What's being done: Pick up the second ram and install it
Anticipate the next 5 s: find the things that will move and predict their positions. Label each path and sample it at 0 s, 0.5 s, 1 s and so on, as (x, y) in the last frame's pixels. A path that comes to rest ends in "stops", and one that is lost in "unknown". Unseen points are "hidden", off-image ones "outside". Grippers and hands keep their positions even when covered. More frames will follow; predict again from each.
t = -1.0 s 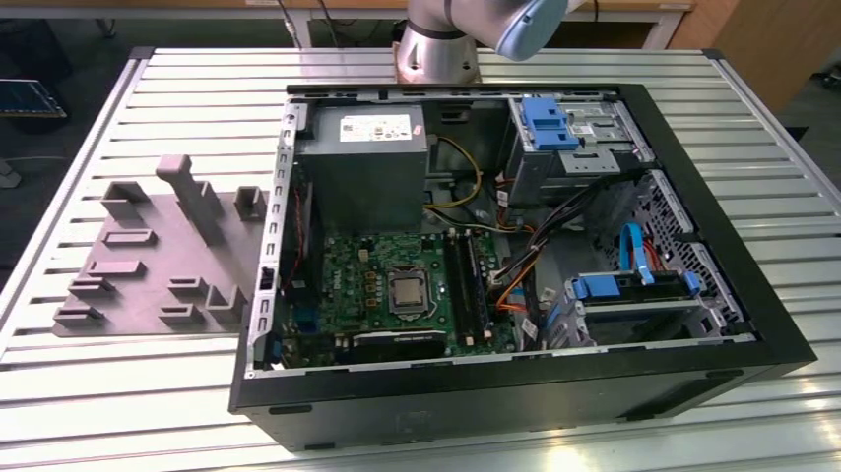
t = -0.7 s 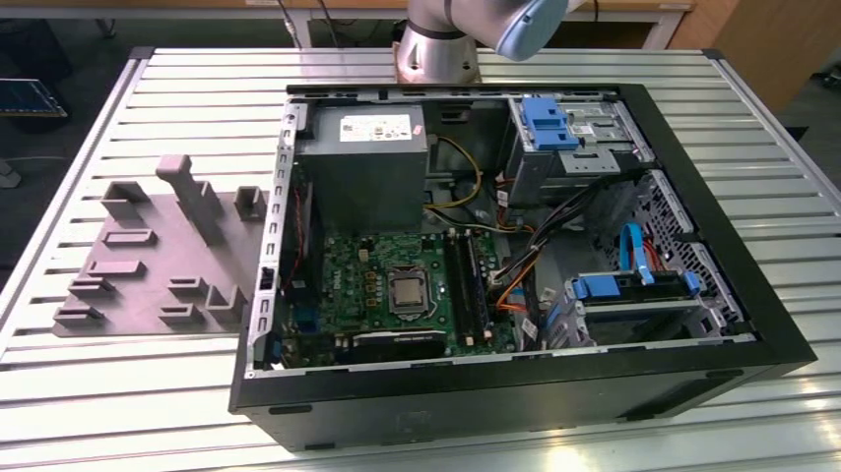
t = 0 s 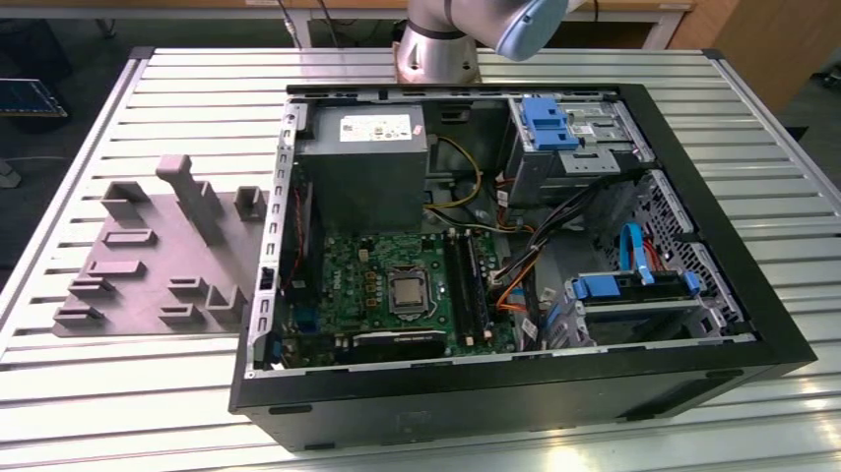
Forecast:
blue RAM stick: (28, 98) (31, 98) (34, 97) (37, 97) (39, 97) stops

